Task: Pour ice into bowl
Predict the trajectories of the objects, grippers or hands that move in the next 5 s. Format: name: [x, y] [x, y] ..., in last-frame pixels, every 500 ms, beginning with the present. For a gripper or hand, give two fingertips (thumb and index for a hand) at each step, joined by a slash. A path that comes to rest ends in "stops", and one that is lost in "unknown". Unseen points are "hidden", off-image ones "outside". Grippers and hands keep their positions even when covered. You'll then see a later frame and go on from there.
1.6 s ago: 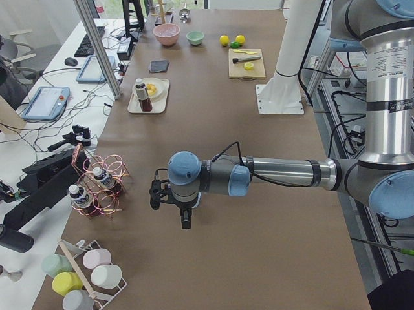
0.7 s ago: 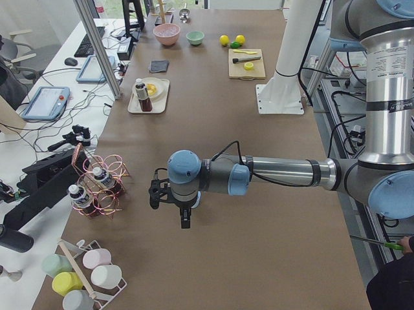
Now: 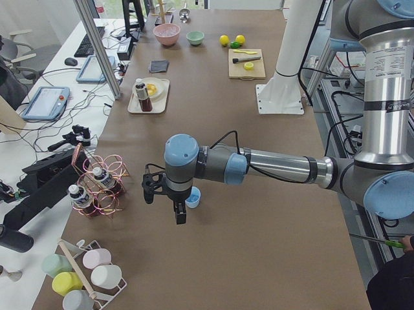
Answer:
robot's left gripper: [180, 221]/[178, 197] [173, 206]/[165, 184] [173, 191]/[164, 174] [176, 189]/[163, 176] [182, 182]/[167, 174] [186, 170]/[171, 166] [195, 176]/[179, 174] [202, 183]/[186, 183] [201, 186]/[185, 188] [201, 190]/[185, 192] [203, 192]/[186, 195]
robot's right gripper: [196, 7]/[197, 2] [197, 10]/[197, 5] [195, 17]/[196, 12] [192, 23]/[192, 18] [188, 30]/[188, 24] [188, 34]/[188, 28] [189, 36]/[189, 30] [192, 37]/[191, 34] [193, 37]/[193, 37] [192, 36]/[192, 36] [190, 31]/[190, 31]

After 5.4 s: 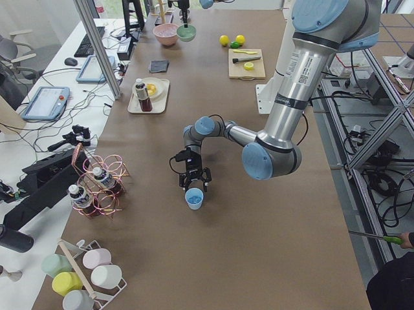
light blue cup: [194, 198] [195, 199] [195, 199] [195, 199] [195, 199] [195, 199] [193, 195] [189, 184] [184, 173] [183, 158] [185, 135]
green bowl: [186, 33] [183, 38] [185, 54] [190, 75] [194, 96] [198, 106] [200, 112] stops
thin rod with green handle: [377, 236] [377, 234] [377, 232] [376, 230] [375, 227] [375, 227] [377, 232] [381, 244] [385, 257] [387, 265] [387, 266]
hand on the right: [397, 236]/[400, 245] [398, 234]/[400, 243] [397, 231]/[400, 240] [397, 227]/[399, 237] [397, 224]/[398, 233] [397, 223]/[398, 233] [397, 223]/[398, 233] outside outside outside outside
robot's left gripper: [205, 192]/[188, 196] [204, 193]/[188, 196] [199, 192]/[182, 193] [201, 194]/[183, 196] [203, 197]/[186, 198] [204, 201]/[186, 203] [205, 206]/[189, 208] [204, 205]/[189, 207] [194, 189]/[180, 190] [187, 164]/[174, 163] [185, 137]/[172, 134]
robot's right gripper: [187, 30]/[187, 29] [183, 38]/[183, 37] [186, 55]/[186, 55] [188, 71]/[188, 71] [194, 88]/[194, 87] [198, 101]/[198, 101] [200, 107]/[200, 107] [197, 104]/[197, 102] [184, 86]/[185, 80] [173, 57]/[172, 50] [174, 30]/[173, 25]

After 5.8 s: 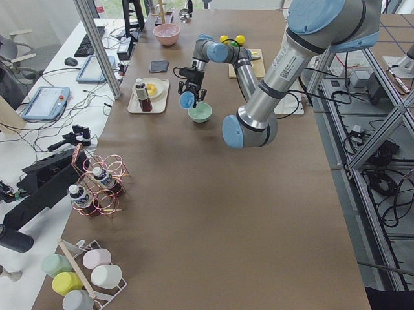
light blue cup: [188, 99] [192, 92] [193, 92] [195, 93] [198, 95] [200, 96] [200, 99] [200, 101] [199, 103] [196, 98] [194, 108]
thin rod with green handle: [387, 268] [387, 268] [387, 268] [387, 268] [387, 268] [387, 268] [387, 268] [387, 268] [387, 268] [386, 258] [384, 246]
robot's left gripper: [192, 111]/[181, 107] [198, 101]/[187, 96] [198, 98]/[188, 93] [203, 101]/[193, 96] [205, 99]/[195, 94] [205, 98]/[196, 94] [205, 102]/[195, 98] [204, 105]/[194, 102] [203, 102]/[193, 99] [200, 98]/[190, 96] [197, 95]/[187, 93]
robot's right gripper: [189, 21]/[188, 17] [195, 19]/[195, 14] [195, 17]/[196, 12] stops

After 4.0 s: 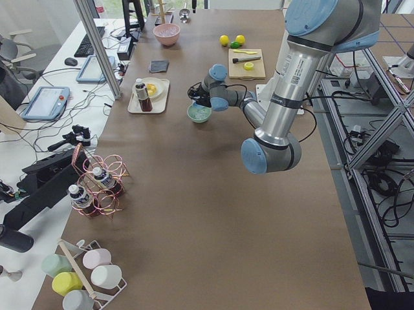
light blue cup: [199, 103] [196, 98] [194, 108] [192, 119] [191, 131] [200, 155] [204, 195] [203, 205] [201, 209] [199, 210] [197, 209]
thin rod with green handle: [387, 268] [386, 257] [384, 246] [381, 234] [378, 223] [380, 228] [378, 228] [377, 227] [377, 226] stops
hand on the right: outside outside outside outside [405, 223]/[402, 231] [410, 230]/[408, 238] [402, 229]/[403, 237] [402, 227]/[403, 236] [402, 226]/[403, 235] [402, 224]/[403, 233] [401, 222]/[403, 231]
robot's left gripper: [203, 102]/[192, 99] [200, 98]/[190, 95] [197, 95]/[187, 93] [193, 112]/[182, 108] [194, 131]/[181, 129] [206, 162]/[192, 162] [214, 204]/[197, 205] [206, 218]/[189, 218] [206, 220]/[191, 217] [207, 218]/[193, 215] [206, 208]/[189, 204]

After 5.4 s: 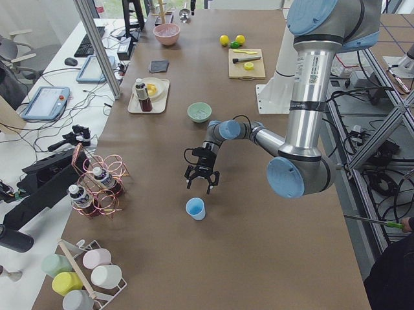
robot's left gripper: [207, 197]/[189, 192] [201, 174]/[184, 168] [185, 157]/[169, 151] [166, 154]/[153, 145] [156, 157]/[150, 143] [157, 165]/[155, 146] [152, 204]/[155, 181] [163, 235]/[166, 211] [163, 245]/[167, 220] [162, 243]/[166, 218] [163, 240]/[167, 215]
robot's right gripper: [193, 18]/[194, 12] [193, 18]/[194, 12] [193, 18]/[194, 12] [193, 17]/[194, 12] [193, 17]/[194, 12] [193, 17]/[194, 11] [193, 17]/[194, 11] [193, 17]/[194, 11] [193, 17]/[194, 11] [187, 25]/[190, 19] [182, 50]/[186, 43]

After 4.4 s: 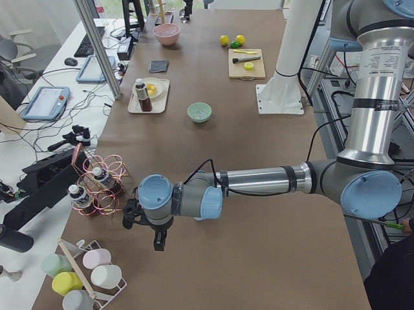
green bowl: [199, 112] [199, 112] [199, 112] [199, 112] [199, 112] [198, 112] [197, 112] [195, 111] [187, 87] [179, 63] [182, 46]
robot's left gripper: [162, 244]/[166, 219] [163, 241]/[167, 216] [163, 234]/[167, 209] [164, 232]/[167, 208] [163, 230]/[166, 205] [167, 230]/[170, 205] [175, 237]/[176, 212] [178, 240]/[179, 214] stops
robot's right gripper: [189, 22]/[191, 16] [182, 46]/[186, 39] [185, 72]/[189, 63] [189, 92]/[192, 82] [197, 108]/[198, 98] [198, 109]/[198, 104] [198, 109]/[198, 106] [195, 105]/[195, 105] [184, 89]/[184, 89] [177, 64]/[177, 63] [181, 41]/[181, 41]

